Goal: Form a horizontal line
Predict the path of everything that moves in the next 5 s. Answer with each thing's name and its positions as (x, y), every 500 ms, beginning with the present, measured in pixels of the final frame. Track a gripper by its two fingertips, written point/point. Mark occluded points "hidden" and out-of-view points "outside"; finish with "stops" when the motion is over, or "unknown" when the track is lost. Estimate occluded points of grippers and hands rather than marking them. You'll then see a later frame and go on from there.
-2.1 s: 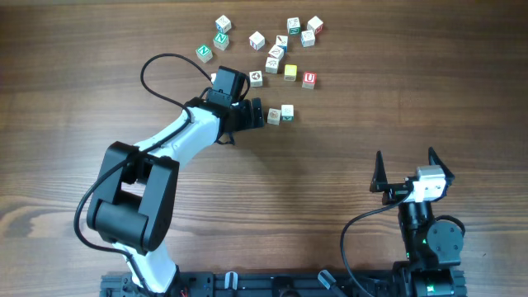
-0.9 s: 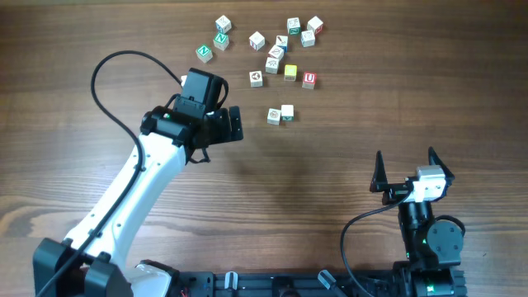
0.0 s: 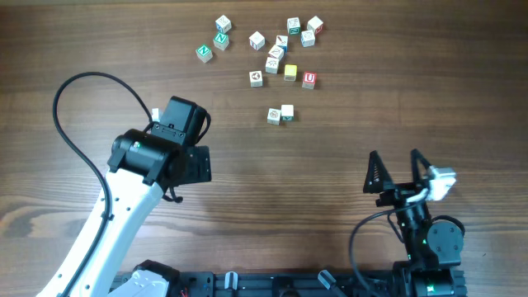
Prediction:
robot's left gripper: (148, 172)/(195, 169) (142, 181)/(190, 179) (126, 185)/(174, 177) (119, 188)/(169, 176) stops
robot's right gripper: (375, 152)/(410, 151) (368, 155)/(381, 157) (348, 154)/(369, 162) (349, 135)/(378, 147) (351, 114)/(381, 125) (323, 91)/(356, 101) (305, 71)/(339, 78) (299, 71)/(326, 74) (302, 75)/(324, 77) (306, 80)/(322, 82) (310, 82)/(322, 84)

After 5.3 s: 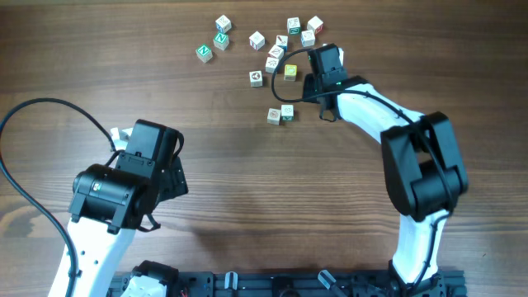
robot's right gripper: (314, 86)/(326, 87) (311, 74)/(336, 73) (313, 80)/(328, 79) (317, 82)/(327, 82) (328, 85)/(339, 85) (329, 100)/(339, 101) (325, 105)/(335, 105) (307, 105)/(317, 105) (306, 112)/(315, 111) (303, 112)/(313, 111) (297, 113)/(306, 112)

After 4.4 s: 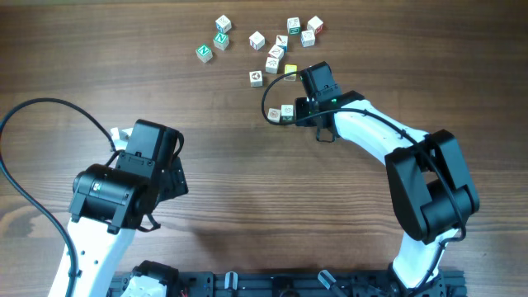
red letter U block: hidden hidden hidden hidden (299, 120) (299, 120) (299, 120) (298, 120) (295, 116) (294, 112) (294, 111)
robot's right gripper: (304, 112)/(314, 111) (298, 112)/(308, 112) (295, 113)/(305, 113) (293, 116)/(313, 114) (295, 106)/(310, 105) (312, 124)/(314, 124) (310, 131)/(312, 131) (307, 130)/(309, 130) (304, 127)/(306, 127) (302, 119)/(302, 119) (317, 105)/(318, 105)

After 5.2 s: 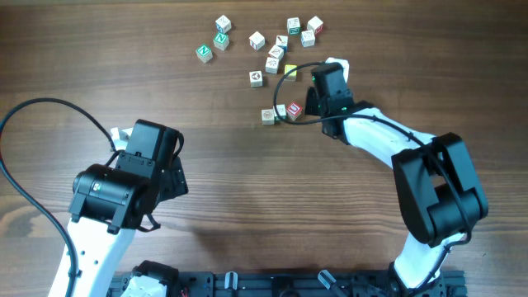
red letter U block: (295, 111) (293, 111) (292, 111) (291, 112) (289, 113) (287, 114) (280, 117) stops
white block with grey picture: (268, 117) (267, 117) (267, 117) (266, 117) (266, 117) (264, 117) (256, 117) stops
white block with green side: (280, 112) (279, 112) (277, 112) (277, 112) (277, 112) (276, 113) (268, 114) stops
robot's right gripper: (322, 94)/(322, 94) (311, 98)/(311, 98) (302, 105)/(302, 105) (300, 108)/(301, 108) (299, 110)/(299, 110) (296, 112)/(296, 112) (294, 116)/(294, 116) (302, 85)/(302, 85) (288, 75)/(288, 75) (264, 79)/(265, 79) (265, 96)/(265, 96)

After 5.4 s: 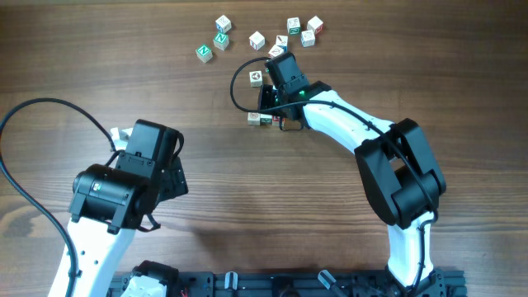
robot's right gripper: (267, 102)/(267, 102) (267, 103)/(268, 103) (267, 104)/(267, 104) (266, 98)/(266, 98) (248, 99)/(248, 99) (236, 112)/(237, 112) (243, 115)/(243, 115) (248, 116)/(249, 116) (247, 115)/(248, 115) (259, 92)/(260, 92) (312, 99)/(312, 99)

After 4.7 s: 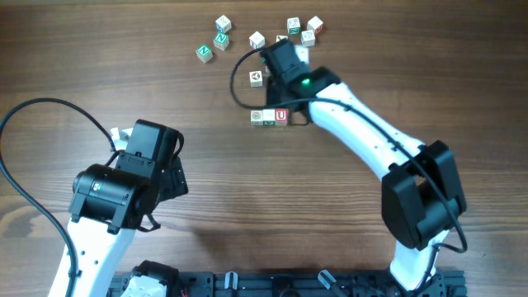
robot's left gripper: (117, 189)/(168, 176) (117, 189)/(168, 176) (117, 189)/(168, 176) (117, 189)/(168, 176) (117, 189)/(168, 176) (117, 189)/(168, 176) (117, 189)/(167, 176) (110, 177)/(161, 167) (131, 138)/(180, 125) (86, 170)/(139, 150) (85, 190)/(139, 171)
robot's right gripper: (286, 91)/(287, 91) (311, 105)/(311, 105) (307, 104)/(308, 104) (304, 108)/(304, 108) (298, 109)/(298, 109) (304, 99)/(304, 99) (306, 88)/(306, 88) (318, 84)/(319, 84) (348, 86)/(349, 86) (402, 99)/(402, 99) (472, 153)/(472, 153)

